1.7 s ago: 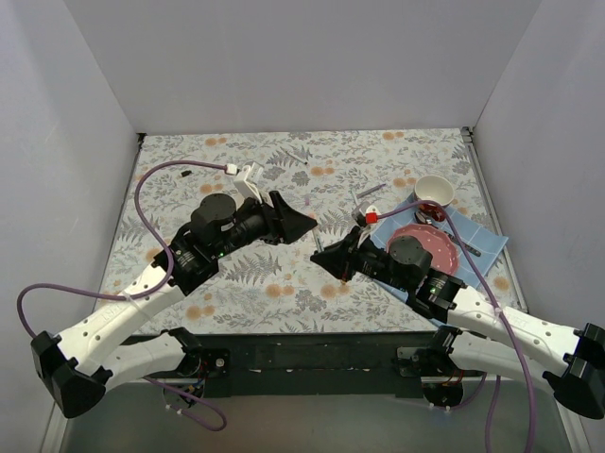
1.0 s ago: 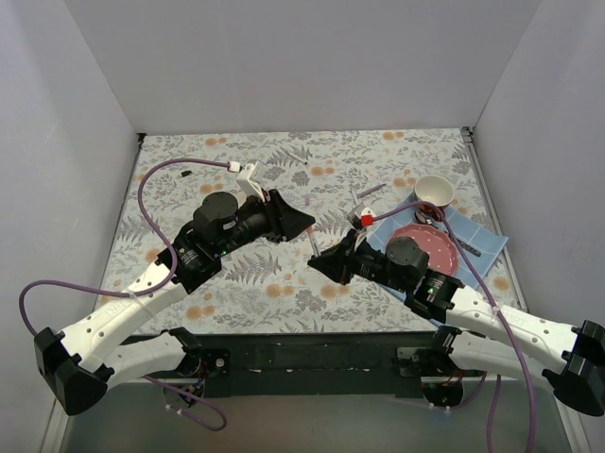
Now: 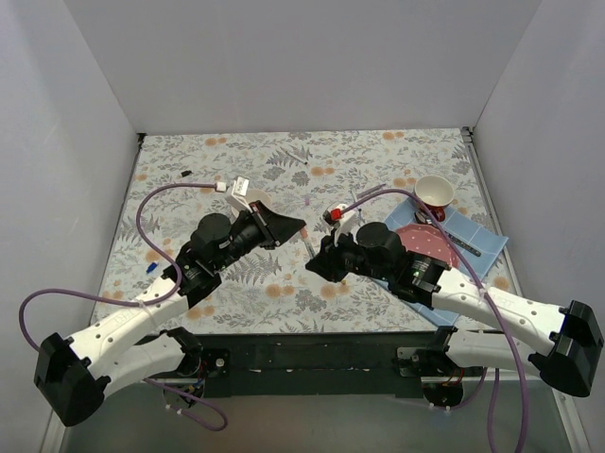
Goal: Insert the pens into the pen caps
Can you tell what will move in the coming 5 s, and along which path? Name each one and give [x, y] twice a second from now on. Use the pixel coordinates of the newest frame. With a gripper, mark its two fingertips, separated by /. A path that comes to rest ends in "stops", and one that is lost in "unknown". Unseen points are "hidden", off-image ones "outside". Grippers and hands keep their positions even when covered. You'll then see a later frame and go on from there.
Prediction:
grey pen with orange tip: [311, 251] [310, 252] [311, 251] [312, 248] hidden [313, 236] [318, 230] [318, 239] [318, 244] stops
salmon orange pen cap: [303, 232] [303, 233] [303, 232] [304, 230] hidden hidden [329, 214] [328, 223] [327, 228] stops
robot's left gripper: [304, 225]/[306, 225] [302, 223]/[304, 224] [303, 227]/[305, 227] [306, 222]/[307, 222] [315, 222]/[317, 221] [313, 213]/[317, 214] [300, 210]/[319, 215] [306, 229]/[323, 241] [314, 235]/[324, 243] [319, 236]/[325, 241] [321, 237]/[326, 241]
robot's right gripper: [307, 262]/[309, 260] [300, 260]/[303, 258] [308, 260]/[311, 258] [310, 254]/[313, 251] [306, 245]/[308, 242] [302, 241]/[305, 238] [306, 233]/[308, 230] [302, 248]/[304, 245] [302, 257]/[303, 254] stops

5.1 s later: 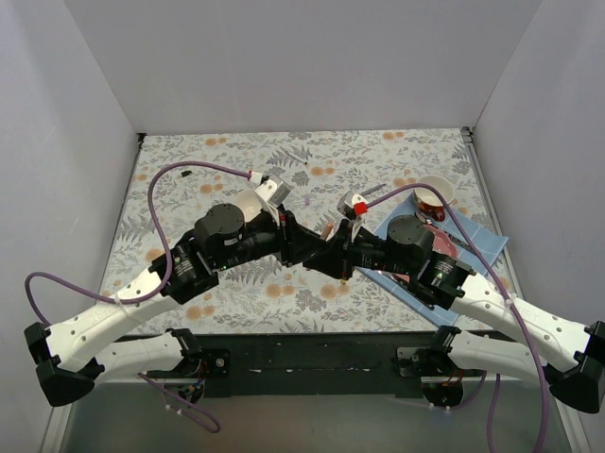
grey pen with orange tip: [319, 246] [322, 249] [322, 251] [321, 251] [319, 253] [319, 258] [319, 259] [319, 262] [320, 264] stops
salmon orange pen cap: [327, 229] [328, 230] [325, 229] [318, 228] [314, 230] [313, 237] [314, 239] [313, 243] [312, 246] [314, 250] [312, 252]
robot's left gripper: [322, 237]/[326, 241] [327, 241]/[329, 243] [325, 240]/[327, 242] [318, 236]/[321, 237] [299, 222]/[315, 229] [305, 217]/[318, 223] [316, 225]/[319, 226] [315, 232]/[318, 233] [314, 236]/[316, 237] [315, 242]/[317, 243] [313, 245]/[315, 246]
robot's right gripper: [303, 261]/[304, 258] [307, 263]/[308, 261] [310, 266]/[312, 263] [314, 262]/[315, 260] [314, 266]/[315, 264] [313, 271]/[314, 268] [313, 270]/[314, 267] [315, 271]/[317, 269] [314, 273]/[316, 270] [319, 276]/[321, 274] [320, 278]/[322, 275]

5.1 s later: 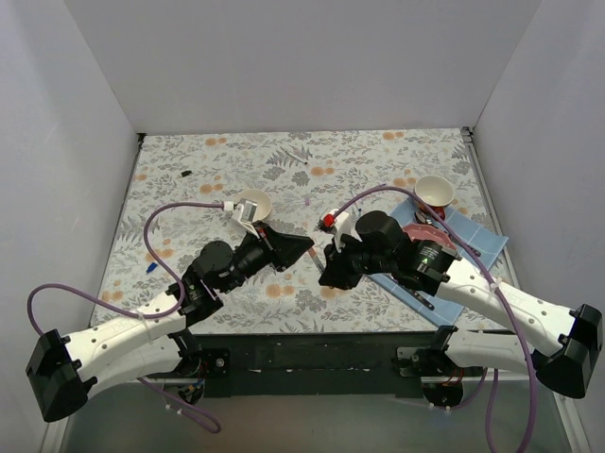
grey pen with orange tip: [321, 268] [320, 266] [319, 265] [327, 264] [331, 267] [323, 236] [332, 219] [338, 223] [339, 231] [336, 229] [333, 220]
salmon orange pen cap: [312, 252] [310, 250] [310, 247] [322, 246] [322, 252] [301, 208] [270, 171] hidden [238, 143] [238, 143] hidden
robot's left gripper: [313, 245]/[315, 246] [312, 245]/[314, 246] [313, 241]/[315, 242] [325, 242]/[327, 243] [325, 247]/[327, 247] [298, 224]/[312, 228] [280, 214]/[300, 221] [252, 194]/[279, 192] [212, 151]/[233, 141] [216, 139]/[233, 132] [228, 140]/[241, 135]
robot's right gripper: [319, 277]/[321, 274] [315, 274]/[317, 272] [313, 271]/[315, 268] [321, 267]/[323, 264] [326, 269]/[328, 266] [320, 225]/[322, 221] [324, 222]/[327, 219] [330, 231]/[332, 228] [331, 238]/[333, 235] [327, 233]/[330, 231] [324, 223]/[327, 221]

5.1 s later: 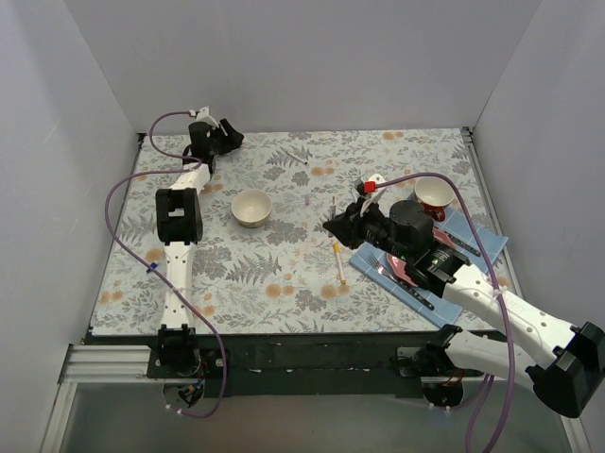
grey pen with orange tip: [332, 217] [337, 215] [347, 218] [360, 223] [364, 225] [367, 226] [361, 238] [342, 252] [316, 254] [301, 240] [297, 243]
robot's left gripper: [232, 141]/[243, 136] [254, 146]/[265, 145] [281, 160]/[291, 161] [288, 166]/[300, 168] [286, 165]/[297, 168] [290, 167]/[294, 168] [294, 197]/[296, 197] [299, 189]/[302, 189] [306, 203]/[307, 204] [304, 210]/[304, 211] [304, 210]/[304, 211]
robot's right gripper: [325, 222]/[328, 220] [330, 218]/[333, 216] [336, 223]/[338, 220] [351, 229]/[353, 226] [354, 231]/[357, 228] [356, 231]/[358, 228] [354, 240]/[356, 238] [330, 263]/[332, 261] [308, 259]/[309, 257] [292, 248]/[293, 246] [289, 252]/[290, 250]

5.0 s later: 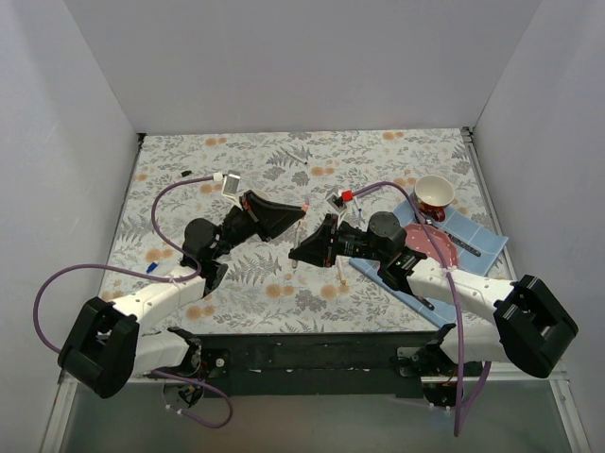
grey pen with orange tip: [297, 243] [296, 239] [297, 231] [300, 234] [302, 239] [302, 241] [301, 243] stops
salmon orange pen cap: [304, 209] [301, 213] [300, 208] [302, 213] [303, 219] [301, 220] [300, 223] [298, 223] [295, 225] [292, 226] [290, 226]
robot's left gripper: [304, 210]/[304, 211] [301, 214]/[301, 215] [298, 213]/[302, 221] [288, 174]/[300, 186] [296, 194]/[309, 204] [296, 193]/[309, 203] [298, 202]/[307, 210] [297, 208]/[305, 214] [300, 217]/[302, 219] [293, 220]/[295, 221] [291, 222]/[293, 224]
robot's right gripper: [289, 252]/[290, 250] [288, 248]/[289, 247] [287, 238]/[288, 236] [293, 243]/[294, 240] [296, 248]/[297, 245] [295, 250]/[296, 247] stops

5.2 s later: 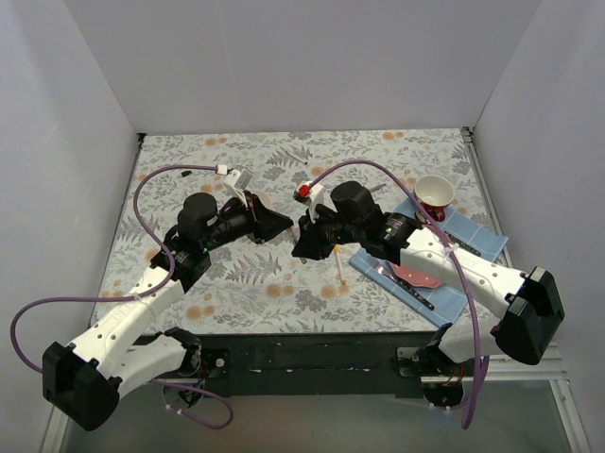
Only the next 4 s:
grey pen with orange tip: [298, 244] [300, 244] [304, 242] [305, 233] hidden [307, 201] [307, 207] [310, 212] [312, 212]
salmon orange pen cap: [290, 226] [293, 227] [300, 226] [305, 215] [313, 190] [315, 186] [321, 188] [323, 195] [323, 195]
robot's left gripper: [291, 224]/[293, 225] [294, 222]/[296, 223] [305, 229]/[308, 230] [307, 213]/[311, 214] [299, 193]/[319, 198] [286, 195]/[306, 210] [290, 226]/[305, 242] [303, 228]/[308, 236] [309, 237]/[311, 240]
robot's right gripper: [293, 249]/[294, 247] [294, 247]/[296, 244] [301, 252]/[303, 250] [300, 239]/[302, 236] [298, 214]/[300, 211] [298, 207]/[300, 204] [298, 211]/[300, 208] [298, 224]/[299, 221] [299, 223]/[300, 220]

